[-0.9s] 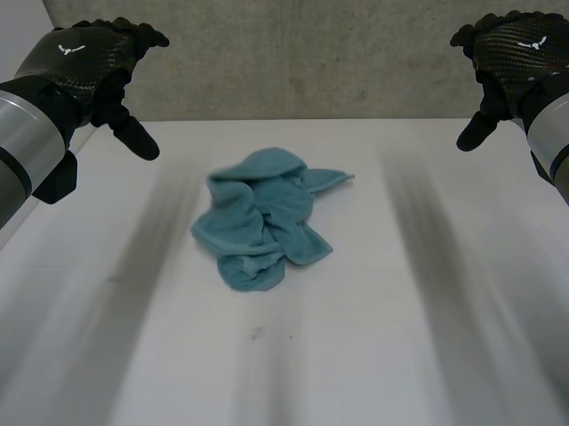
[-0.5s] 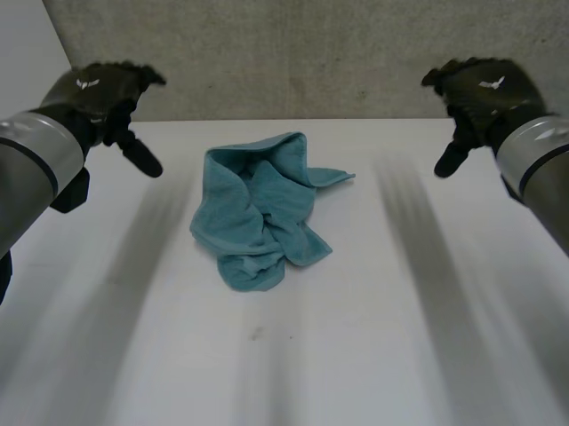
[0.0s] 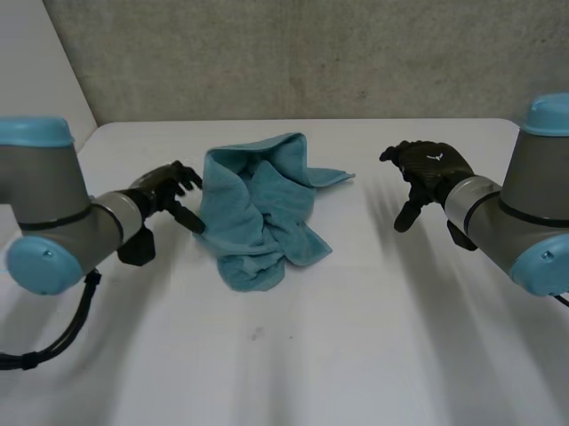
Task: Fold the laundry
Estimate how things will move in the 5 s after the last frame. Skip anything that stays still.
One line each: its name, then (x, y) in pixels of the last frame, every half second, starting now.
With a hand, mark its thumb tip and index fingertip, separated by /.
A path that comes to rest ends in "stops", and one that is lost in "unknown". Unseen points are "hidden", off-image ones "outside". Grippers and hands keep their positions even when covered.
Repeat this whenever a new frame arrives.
teal towel: (260, 209) (258, 202) (250, 237) (267, 202) (289, 249) (283, 58) (283, 189) (280, 246) (282, 257) (285, 263) (285, 263)
left robot hand: (200, 229)/(201, 185) (205, 163)/(208, 135) (194, 183)/(204, 153) (155, 154)/(163, 127) (171, 209)/(179, 195) outside (169, 288)/(182, 260) (161, 276)/(186, 222) (163, 266)/(205, 210) (166, 267)/(212, 228) (163, 272)/(205, 241)
right robot hand: (400, 226)/(382, 158) (364, 184)/(360, 116) (319, 187)/(315, 152) (394, 97)/(387, 73) (453, 220)/(424, 192) outside (436, 303)/(405, 268) (422, 278)/(378, 231) (413, 307)/(368, 261) (415, 338)/(377, 300) (419, 341)/(383, 302)

